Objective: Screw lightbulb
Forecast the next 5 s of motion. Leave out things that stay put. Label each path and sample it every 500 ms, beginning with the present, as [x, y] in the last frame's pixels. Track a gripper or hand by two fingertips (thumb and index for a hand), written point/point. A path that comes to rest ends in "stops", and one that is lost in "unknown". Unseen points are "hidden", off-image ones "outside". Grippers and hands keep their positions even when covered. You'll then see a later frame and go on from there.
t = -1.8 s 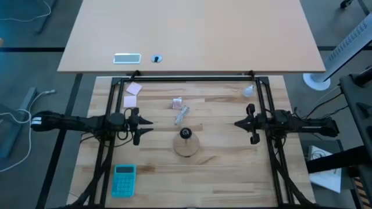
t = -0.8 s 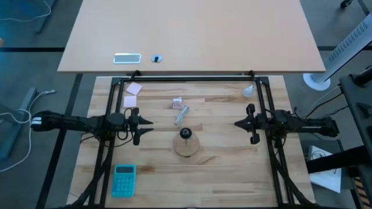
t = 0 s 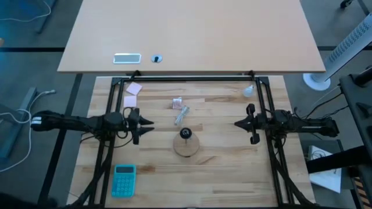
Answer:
lamp with round wooden base and black socket: [186, 143] [186, 143] [186, 143] [186, 143] [186, 143] [186, 143] [186, 142] [186, 141] [189, 133] [187, 114] [181, 98]
bundled white power cord: [182, 115] [182, 115] [182, 115] [182, 115] [182, 115] [182, 115] [181, 115] [181, 114] [180, 110] [173, 99] [161, 90]
plug with white label: [177, 103] [177, 103] [177, 103] [177, 103] [177, 103] [177, 103] [177, 103] [177, 102] [176, 99] [168, 90] [153, 85]
hand of person in black shirt: outside outside [56, 138]/[51, 149] [67, 119]/[67, 129] [86, 86]/[94, 97] [104, 54]/[121, 64] [112, 46]/[128, 57] [117, 43]/[129, 56] [113, 48]/[130, 56] [105, 27]/[116, 36] [89, 7]/[91, 13]
robot's left gripper: [154, 124]/[154, 129] [147, 113]/[146, 118] [154, 127]/[152, 132] [171, 140]/[170, 145] [183, 137]/[183, 143] [188, 137]/[189, 142] [188, 135]/[189, 140] [188, 137]/[189, 138] [190, 132]/[190, 133] [190, 108]/[191, 109] [179, 91]/[180, 91]
robot's right gripper: [234, 124]/[234, 124] [234, 124]/[234, 124] [234, 124]/[234, 124] [234, 124]/[234, 124] [234, 124]/[234, 124] [234, 124]/[234, 124] [234, 124]/[234, 124] [234, 124]/[234, 124] [236, 115]/[236, 115] [237, 110]/[237, 110] [232, 113]/[232, 113]

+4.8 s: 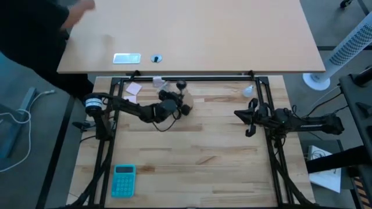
bundled white power cord: [164, 88] [157, 93] [160, 93] [158, 93] stops
plug with white label: [158, 82] [147, 89] [149, 90] [148, 89] stops
hand of person in black shirt: [91, 1]/[95, 6] [87, 17]/[84, 24] outside outside [48, 67]/[59, 74] [64, 73]/[68, 79] [73, 75]/[71, 83] outside outside outside outside
robot's left gripper: [183, 94]/[184, 95] [180, 94]/[181, 94] [185, 93]/[188, 94] [174, 94]/[181, 97] [170, 101]/[178, 106] [173, 124]/[180, 131] [184, 139]/[190, 146] [183, 142]/[189, 149] stops
robot's right gripper: [234, 112]/[234, 112] [229, 114]/[229, 114] [227, 113]/[227, 113] [230, 102]/[237, 97] [228, 93]/[237, 88] [236, 90]/[246, 87] [241, 84]/[251, 84] [243, 89]/[253, 90] [240, 92]/[249, 92] [241, 86]/[249, 89] [239, 78]/[247, 83]

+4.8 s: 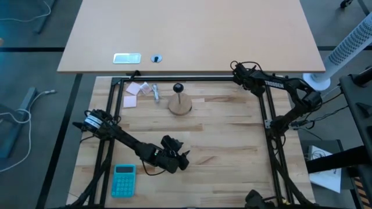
white lightbulb: hidden [247, 85] [247, 84] [247, 83] [248, 83] [247, 83] [247, 83] [246, 83] [244, 84] [241, 85] [237, 88]
operator's right hand: outside outside outside outside outside outside [271, 198]/[278, 190] [270, 196]/[276, 187] [267, 192]/[272, 181] [264, 190]/[268, 178] [258, 196]/[263, 185]
robot's right gripper: [243, 83]/[251, 88] [234, 73]/[242, 74] [244, 73]/[253, 74] [238, 74]/[246, 72] [250, 85]/[254, 78] [249, 89]/[250, 81] [245, 91]/[246, 85] [248, 85]/[250, 77] [249, 85]/[248, 77] [249, 83]/[245, 76] [246, 86]/[243, 80]

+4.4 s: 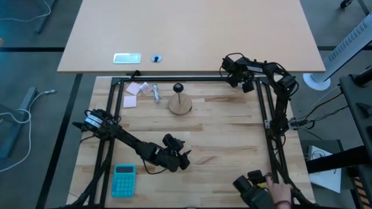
white lightbulb: [242, 84] [238, 87] [233, 91] [228, 94] [225, 98] [222, 102] stops
operator's right hand: [265, 189]/[269, 176] [259, 195]/[264, 184] [253, 201]/[259, 191] [247, 207]/[254, 198] outside outside outside outside outside outside outside
robot's left gripper: [185, 142]/[191, 150] [185, 142]/[191, 150] [185, 142]/[191, 150] [185, 145]/[190, 153] [184, 148]/[190, 156] [185, 147]/[190, 156] [187, 149]/[192, 158] stops
robot's right gripper: [249, 83]/[246, 76] [246, 86]/[243, 79] [241, 89]/[239, 82] [233, 97]/[231, 90] [224, 108]/[223, 100] [223, 103]/[223, 94] [231, 106]/[230, 98] [226, 108]/[224, 100] [227, 105]/[226, 99] stops

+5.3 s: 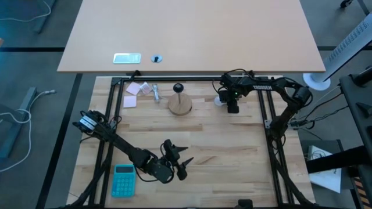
white lightbulb: [221, 100] [220, 99] [218, 99] [212, 105] [203, 112] [200, 118] [199, 122] [199, 122] [197, 123] stops
robot's left gripper: [188, 148]/[193, 157] [188, 148]/[193, 158] [189, 148]/[194, 158] [187, 144]/[191, 152] [189, 136]/[195, 145] [190, 128]/[197, 139] [191, 125]/[197, 137] [195, 119]/[201, 131] [199, 117]/[205, 129] stops
robot's right gripper: [228, 103]/[228, 101] [228, 103]/[228, 101] [225, 102]/[225, 100] [217, 110]/[217, 108] [205, 118]/[205, 115] [199, 125]/[198, 122] [200, 129]/[198, 126] [199, 130]/[198, 127] [196, 131]/[195, 128] stops

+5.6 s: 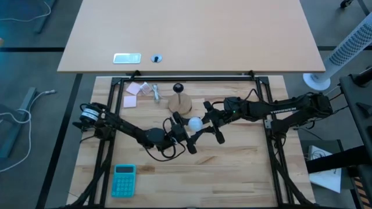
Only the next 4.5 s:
hand of person in light sleeve: outside outside outside outside outside outside [32, 179]/[31, 175] [32, 188]/[31, 183] [30, 200]/[28, 194] outside

